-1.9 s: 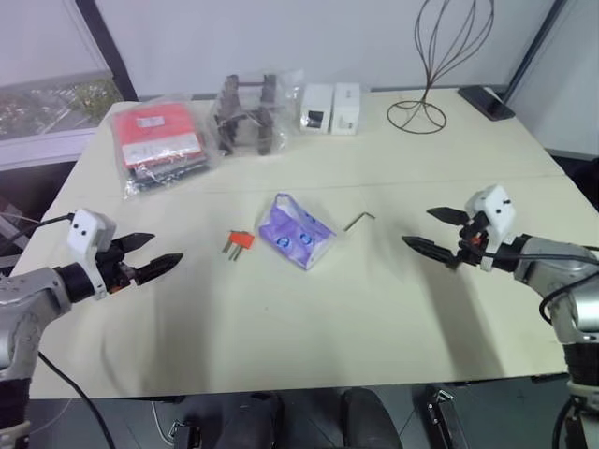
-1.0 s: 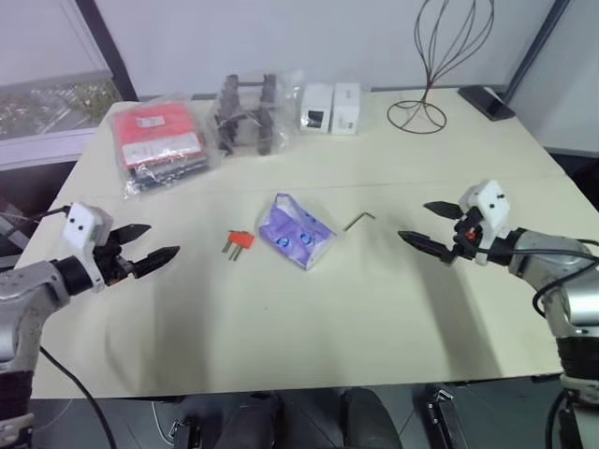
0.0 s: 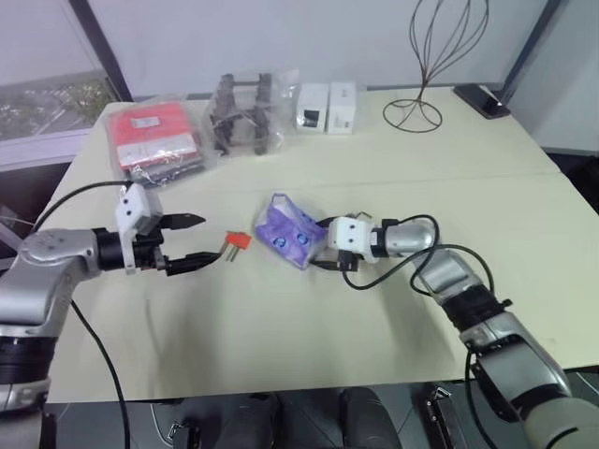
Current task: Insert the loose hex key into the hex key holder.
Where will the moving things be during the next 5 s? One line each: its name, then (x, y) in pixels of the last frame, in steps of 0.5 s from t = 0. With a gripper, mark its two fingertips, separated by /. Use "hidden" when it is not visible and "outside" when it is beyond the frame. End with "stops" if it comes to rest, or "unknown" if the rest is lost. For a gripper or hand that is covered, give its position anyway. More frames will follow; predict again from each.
purple tissue pack: (290, 232) (289, 229) (414, 172) (461, 208) (455, 209) (447, 207) (440, 206) (431, 204) stops
orange hex key holder: (237, 243) (237, 243) (238, 243) (240, 241) (238, 242) (231, 244) (225, 246) (218, 248) (215, 250) (274, 198) (301, 187)
metal hex key: (357, 219) (357, 219) (357, 219) (359, 219) (357, 219) (350, 218) (344, 217) (337, 216) (338, 217) hidden (340, 216)
left gripper: (206, 220)/(222, 254) (209, 226)/(226, 260) (227, 195)/(246, 229) (256, 205)/(271, 239) (248, 211)/(263, 245) (221, 220)/(237, 255) (194, 229)/(212, 265) (185, 233)/(205, 268) (175, 235)/(195, 269) (190, 193)/(211, 224) (249, 177)/(265, 203)
right gripper: (313, 224)/(309, 262) (317, 241)/(315, 249) (422, 195)/(416, 200) (459, 223)/(453, 229) (463, 217)/(434, 244) (364, 219)/(342, 249) (265, 220)/(250, 254) (236, 227)/(221, 260) (224, 240)/(215, 256) (280, 189)/(282, 205) (306, 180)/(309, 190)

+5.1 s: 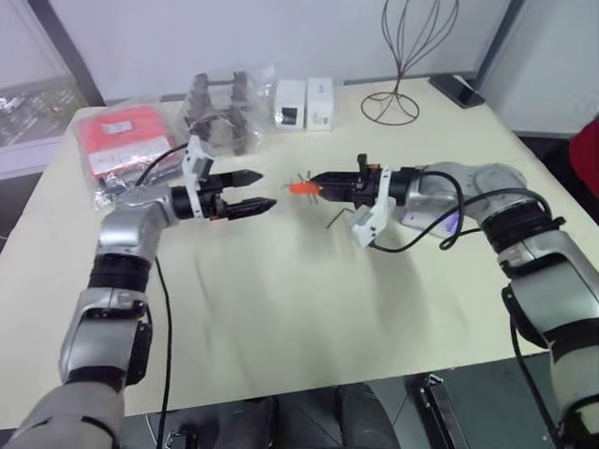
purple tissue pack: (434, 202) (434, 202) (434, 202) (433, 202) (435, 202) (435, 202) (437, 204) (451, 207) (446, 206) (431, 211) (436, 212)
orange hex key holder: (304, 188) (299, 185) (298, 181) (299, 181) (299, 178) (297, 175) (281, 178) (258, 205) (259, 206) (271, 212) (268, 211)
left gripper: (263, 176)/(277, 201) (292, 171)/(304, 195) (303, 166)/(314, 190) (310, 177)/(315, 183) (309, 175)/(315, 182) (306, 172)/(313, 178) (292, 179)/(297, 184) (269, 204)/(273, 210) (271, 204)/(275, 210) (281, 210)/(286, 215) (279, 210)/(283, 216)
right gripper: (309, 181)/(312, 190) (304, 176)/(308, 188) (304, 173)/(308, 187) (305, 173)/(310, 188) (306, 166)/(313, 183) (311, 163)/(318, 199) (351, 169)/(331, 198) (354, 202)/(319, 220) (352, 202)/(320, 216) (338, 204)/(319, 216) (323, 187)/(314, 192)

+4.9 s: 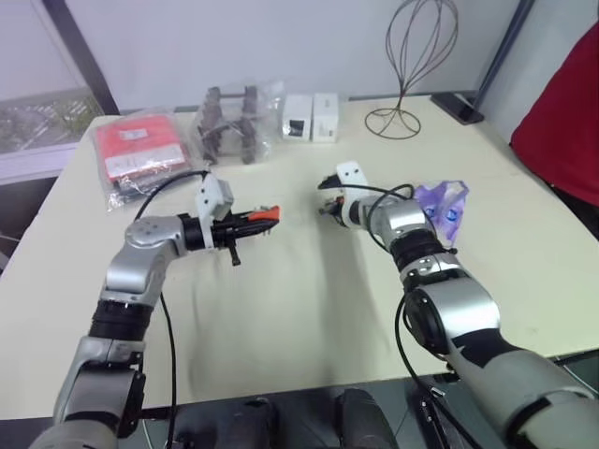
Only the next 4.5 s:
purple tissue pack: (435, 212) (440, 210) (440, 210) (440, 210) (440, 210) (440, 210) (440, 210) (440, 210) (441, 210) (448, 213)
orange hex key holder: (264, 217) (285, 187) (295, 176) (302, 166) (301, 163) (299, 161) (294, 163) (292, 175) (287, 208) (277, 239)
metal hex key: hidden (303, 120) (306, 123) (309, 126) (311, 123) (311, 126) (307, 152) (305, 171) (301, 206) (290, 240)
left gripper: (274, 215)/(279, 222) (296, 187)/(300, 193) (306, 175)/(311, 181) (314, 166)/(319, 171) (312, 161)/(318, 167) (311, 159)/(316, 165) (306, 162)/(312, 167) (303, 174)/(308, 180) (298, 207)/(302, 212) (294, 234)/(301, 245)
right gripper: (329, 206)/(320, 210) (298, 110)/(292, 117) (302, 113)/(297, 118) (305, 115)/(300, 119) (308, 113)/(303, 116) (310, 117)/(305, 120) (312, 140)/(305, 147) (340, 150)/(316, 169) (344, 178)/(320, 205) (335, 187)/(311, 215)

